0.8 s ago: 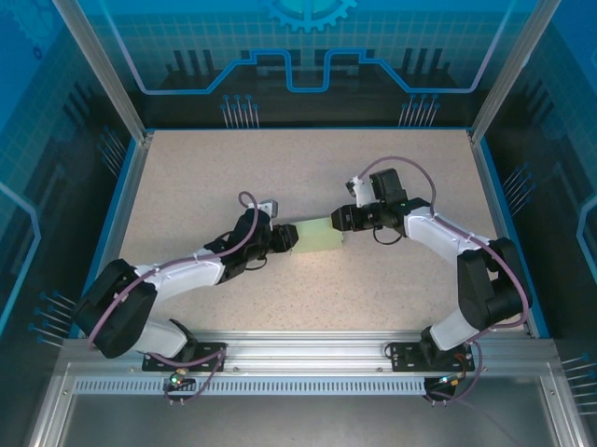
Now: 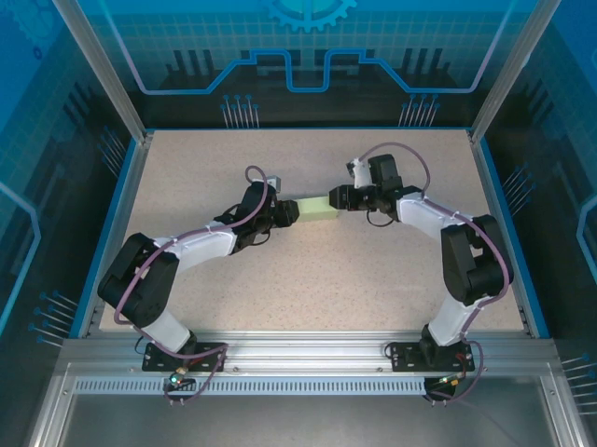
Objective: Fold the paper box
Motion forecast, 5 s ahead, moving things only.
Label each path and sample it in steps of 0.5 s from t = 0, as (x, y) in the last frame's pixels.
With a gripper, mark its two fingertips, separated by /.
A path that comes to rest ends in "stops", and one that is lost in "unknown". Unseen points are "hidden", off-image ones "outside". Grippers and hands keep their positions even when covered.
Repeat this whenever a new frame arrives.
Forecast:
light green paper box: (312, 209) (314, 221) (315, 224) stops
robot's left gripper: (284, 210)/(295, 209) (286, 227)/(299, 226) (285, 238)/(299, 236) (268, 225)/(290, 225) (226, 207)/(260, 208) (191, 207)/(226, 206) (194, 211)/(226, 211) stops
robot's right gripper: (328, 199)/(338, 199) (332, 221)/(343, 221) (334, 233)/(345, 233) (353, 219)/(371, 215) (381, 213)/(417, 208) (391, 222)/(426, 219) (386, 214)/(419, 210) stops

